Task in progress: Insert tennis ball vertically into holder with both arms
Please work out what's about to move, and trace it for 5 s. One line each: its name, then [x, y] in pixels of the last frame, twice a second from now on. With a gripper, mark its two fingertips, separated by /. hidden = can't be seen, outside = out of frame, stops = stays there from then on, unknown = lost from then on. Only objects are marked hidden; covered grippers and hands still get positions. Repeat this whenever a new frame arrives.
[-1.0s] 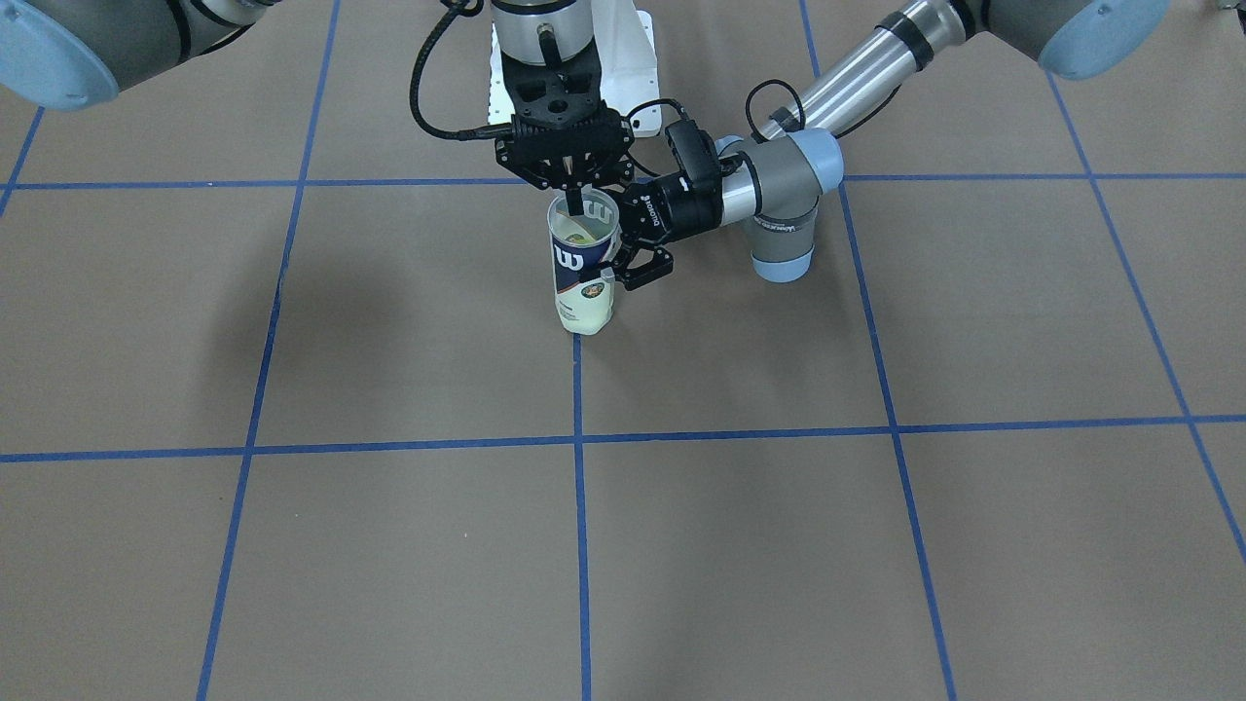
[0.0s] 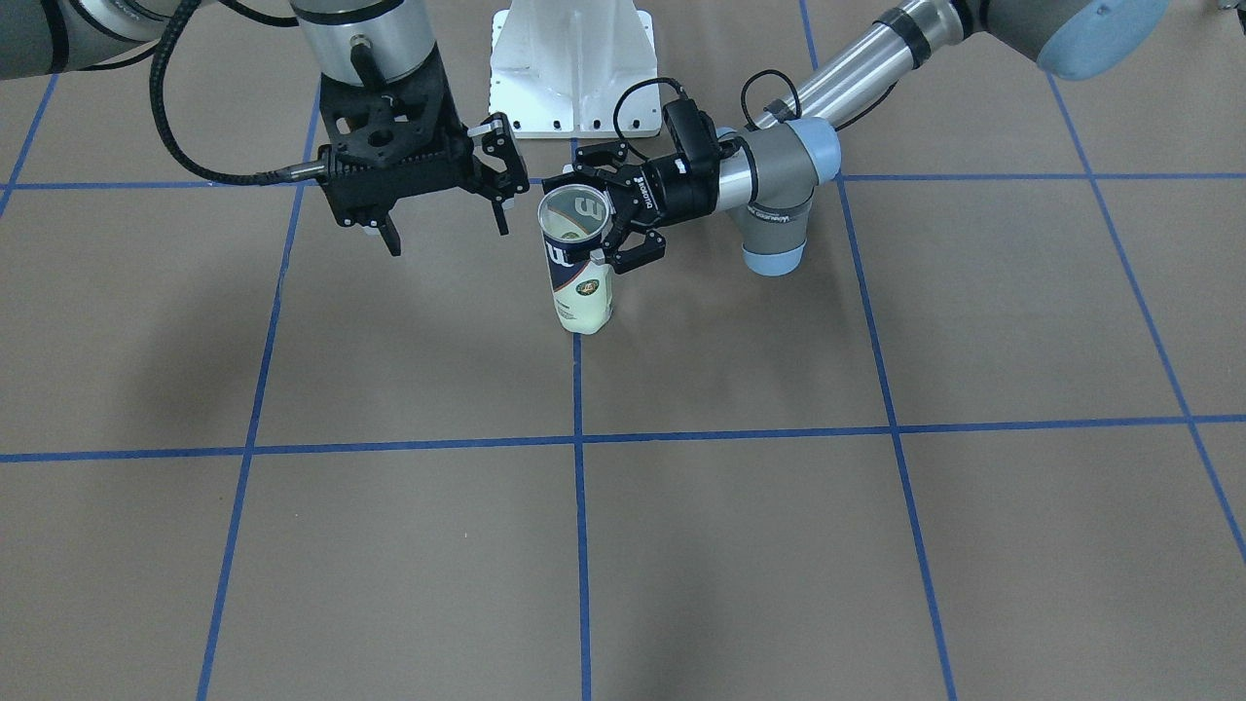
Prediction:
robot's left gripper: [565, 256]/[542, 192] [568, 247]/[544, 181] [652, 299]/[614, 231] [816, 371]/[756, 306] [1057, 420]/[971, 366] outside/[1179, 363] outside outside outside outside outside
robot's right gripper: [503, 227]/[406, 248] [436, 264]/[338, 286] [276, 319]/[170, 345] [90, 344]/outside outside outside outside outside outside outside outside

